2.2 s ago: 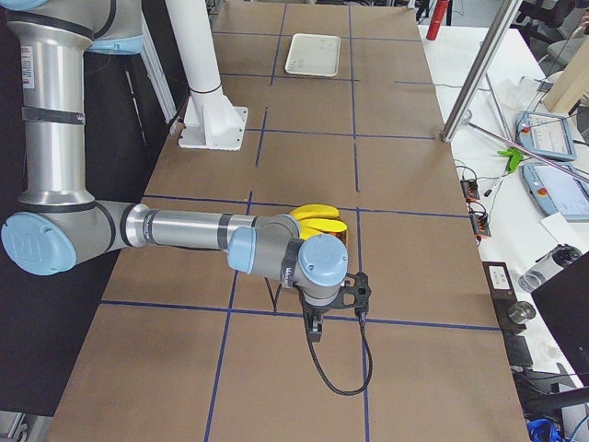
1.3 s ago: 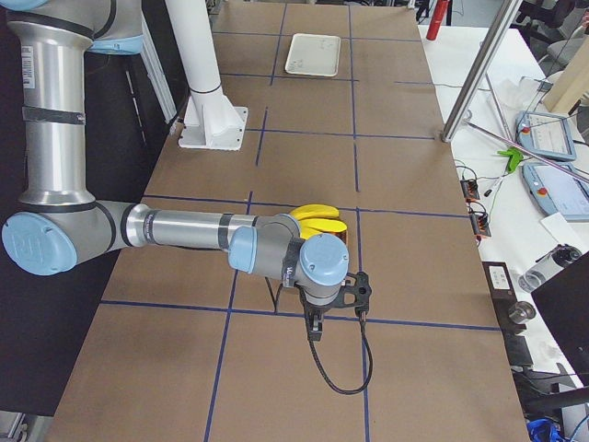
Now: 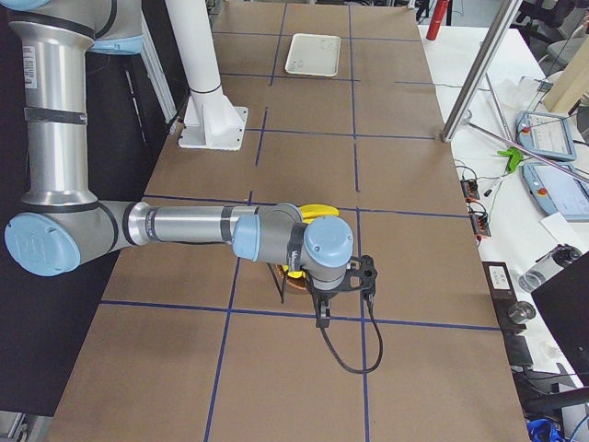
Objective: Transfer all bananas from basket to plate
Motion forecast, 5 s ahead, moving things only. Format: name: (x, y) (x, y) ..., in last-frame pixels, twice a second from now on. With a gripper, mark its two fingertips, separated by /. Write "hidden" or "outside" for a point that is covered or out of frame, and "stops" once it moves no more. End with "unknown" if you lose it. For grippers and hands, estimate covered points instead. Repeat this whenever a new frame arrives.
curved yellow banana: (312, 213) (312, 213) (312, 213) (312, 213) (312, 213) (312, 213) (312, 213) (312, 213) (312, 213) (314, 206) (317, 194)
robot's right gripper: (324, 275)/(326, 310) (344, 228)/(356, 254) (338, 195)/(346, 221) (327, 182)/(329, 207) (311, 184)/(314, 206) (304, 196)/(307, 215) (302, 200)/(305, 218) (302, 202)/(305, 217) (301, 204)/(304, 219) (302, 207)/(304, 218) (305, 199)/(307, 208)

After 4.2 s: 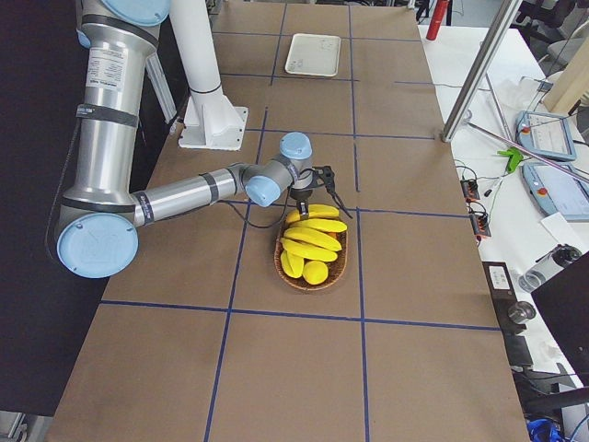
curved yellow banana: (312, 213) (315, 201) (319, 189) (332, 151) (341, 117) (333, 105) (325, 93) (321, 86) stops
robot's left gripper: outside outside outside outside/(344, 0) (348, 28)/(352, 30) (348, 56)/(355, 53) (337, 74)/(348, 66) (328, 85)/(339, 76) (328, 86)/(339, 78) (325, 88)/(336, 80) (324, 89)/(332, 84)
robot's right gripper: (302, 205)/(304, 219) (303, 207)/(304, 216) (308, 188)/(310, 197) (328, 144)/(327, 154) (323, 106)/(322, 116) (314, 90)/(313, 99) (309, 83)/(308, 92) (305, 80)/(304, 89) stops

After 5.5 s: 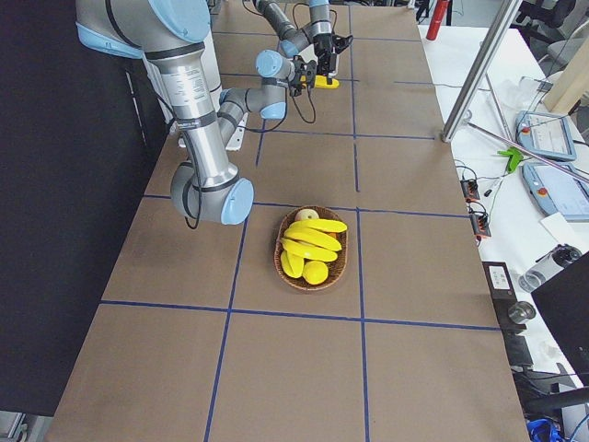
curved yellow banana: (319, 82) (326, 72) (333, 62) (327, 52) (318, 42) stops
robot's left gripper: (325, 90)/(329, 87) (329, 88)/(333, 85) (344, 70)/(347, 69) (335, 50)/(336, 51) (324, 43)/(325, 44) (321, 42)/(322, 45) (321, 36)/(323, 39) (329, 27)/(332, 28) stops
robot's right gripper: (305, 75)/(304, 86) (306, 68)/(303, 91) (311, 77)/(308, 101) (321, 118)/(320, 142) (326, 144)/(327, 167) (329, 149)/(329, 173) (326, 170)/(327, 194) (316, 194)/(318, 219) (312, 210)/(312, 234) (307, 218)/(307, 233) (307, 218)/(307, 232)

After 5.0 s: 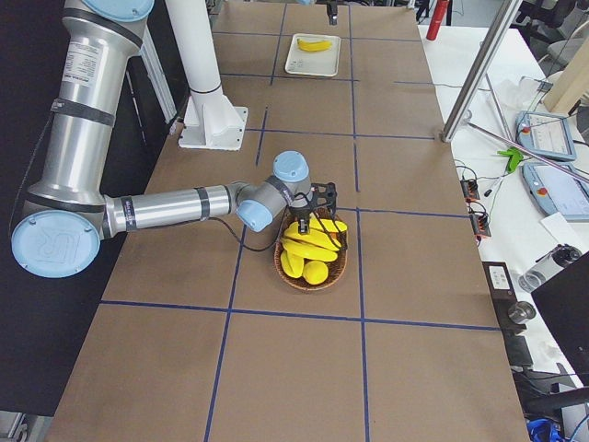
yellow banana: (313, 237) (313, 237) (313, 237) (313, 237) (313, 237) (313, 237) (321, 224) (332, 200) (350, 151) (357, 114) (341, 103)
robot's left gripper: (331, 27)/(334, 27) (331, 26)/(334, 27) (331, 26)/(335, 27) (331, 26)/(335, 27) (331, 26)/(335, 27) (331, 27)/(335, 27) (332, 27)/(335, 27) (333, 27)/(336, 28) (340, 37)/(345, 37) (346, 55)/(354, 52) (336, 75)/(346, 69)
robot's right gripper: (307, 218)/(307, 232) (307, 220)/(307, 234) (305, 224)/(305, 238) (303, 226)/(303, 239) (301, 229)/(301, 242) (301, 230)/(301, 241) (304, 226)/(305, 236) (316, 201)/(317, 211) (344, 150)/(344, 159) (343, 99)/(341, 108) (322, 83)/(321, 92)

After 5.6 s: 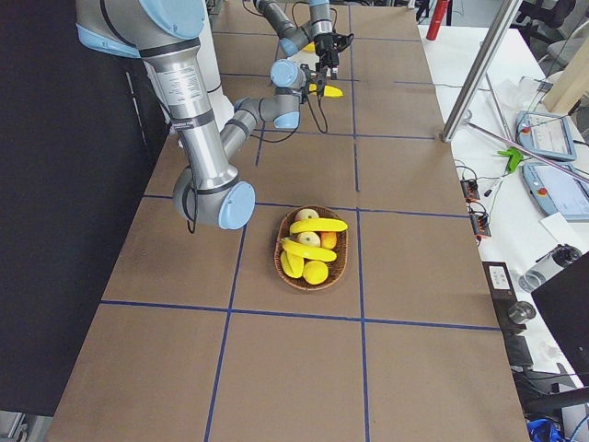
yellow banana: (323, 90) (322, 90) (321, 90) (320, 90) (323, 89) (330, 71) (326, 56) (315, 46) (313, 49) stops
robot's left gripper: (325, 89)/(334, 82) (319, 96)/(327, 91) (319, 96)/(326, 91) (322, 97)/(326, 94) (324, 96)/(327, 93) (337, 80)/(340, 78) (330, 57)/(331, 57) (319, 46)/(319, 47) (317, 44)/(316, 47) (316, 42)/(316, 46) (320, 41)/(320, 44)
robot's right gripper: (309, 83)/(308, 92) (308, 84)/(307, 92) (307, 84)/(306, 92) (306, 84)/(306, 93) (307, 75)/(305, 97) (315, 79)/(312, 104) (325, 115)/(325, 140) (324, 143)/(326, 169) (325, 147)/(327, 173) (323, 164)/(326, 190) (311, 199)/(315, 225)

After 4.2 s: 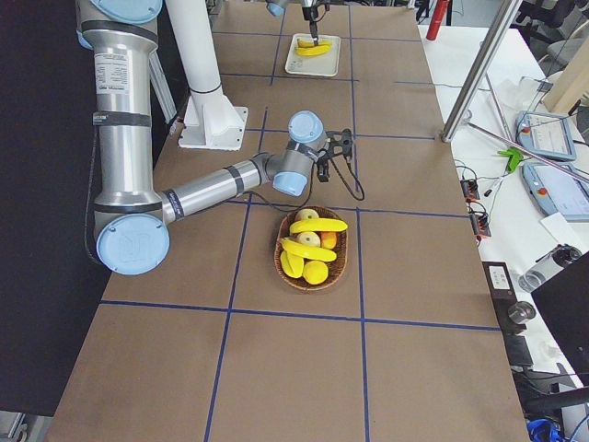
yellow banana: (308, 250) (308, 250) (308, 250) (308, 250) (308, 250) (311, 246) (314, 241) (327, 223) (343, 171) (357, 113) (344, 103)
robot's left gripper: (317, 42)/(316, 47) (318, 42)/(318, 45) (321, 41)/(321, 45) (322, 42)/(322, 46) (323, 43)/(323, 46) (324, 43)/(323, 46) (324, 43)/(324, 46) (324, 43)/(324, 46) (331, 47)/(333, 48) (338, 58)/(347, 55) (341, 75)/(353, 69)
robot's right gripper: (326, 150)/(327, 175) (319, 179)/(323, 205) (305, 211)/(308, 238) (302, 234)/(302, 262) (300, 238)/(300, 265) (298, 240)/(298, 263) (300, 239)/(300, 251) (314, 217)/(314, 230) (351, 149)/(350, 161) (342, 101)/(341, 112) (320, 87)/(320, 97)

